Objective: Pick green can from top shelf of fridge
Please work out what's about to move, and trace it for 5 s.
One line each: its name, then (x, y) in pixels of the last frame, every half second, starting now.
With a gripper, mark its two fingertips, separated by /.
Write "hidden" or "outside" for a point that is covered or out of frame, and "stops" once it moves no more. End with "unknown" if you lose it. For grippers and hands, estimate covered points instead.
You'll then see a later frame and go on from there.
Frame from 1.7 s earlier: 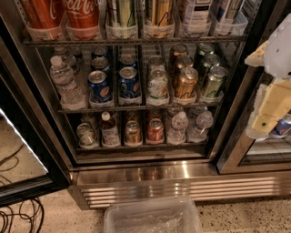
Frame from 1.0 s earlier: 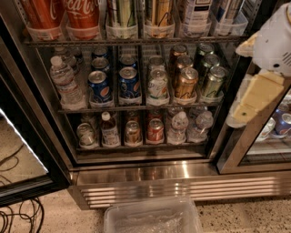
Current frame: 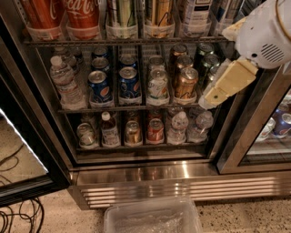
robot gripper: (202, 106)/(222, 33) (178, 99)/(209, 25) (154, 92)/(195, 16) (134, 86)/(176, 13) (122, 85)/(166, 12) (95, 90)/(150, 25) (86, 86)/(150, 24) (84, 83)/(155, 20) (84, 81)/(160, 21) (82, 76)/(164, 24) (80, 74)/(164, 25)

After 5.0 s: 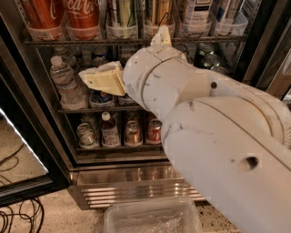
robot gripper: (80, 74)/(164, 25) (72, 64)/(156, 22) (70, 51)/(147, 18) (73, 45)/(143, 17) (75, 41)/(143, 15) (79, 36)/(143, 12) (82, 30)/(142, 9) (86, 24)/(141, 5) (89, 17)/(141, 0) (91, 14)/(140, 0) (93, 11)/(139, 0)

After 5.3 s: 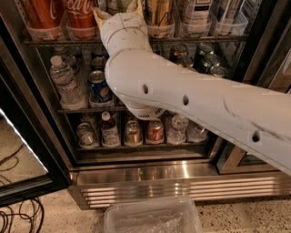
green can: (122, 10) (122, 10) (122, 10) (122, 10) (121, 9) (120, 6) (118, 1) (117, 1) (116, 1) (116, 13) (116, 24)
robot gripper: (95, 9)/(138, 0) (96, 7)/(137, 0) (98, 5)/(137, 0) (100, 3)/(137, 0) (103, 0)/(135, 0) (103, 0)/(135, 0) (101, 0)/(133, 0) (98, 0)/(132, 0) (95, 0)/(131, 0) (95, 10)/(130, 4) (94, 20)/(130, 9)

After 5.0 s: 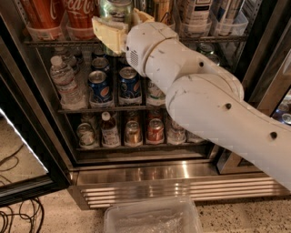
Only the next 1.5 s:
green can: (116, 24) (109, 42) (102, 60) (97, 72)
robot gripper: (94, 20)/(130, 9) (87, 38)/(124, 27) (79, 56)/(118, 46) (74, 69)/(114, 58)

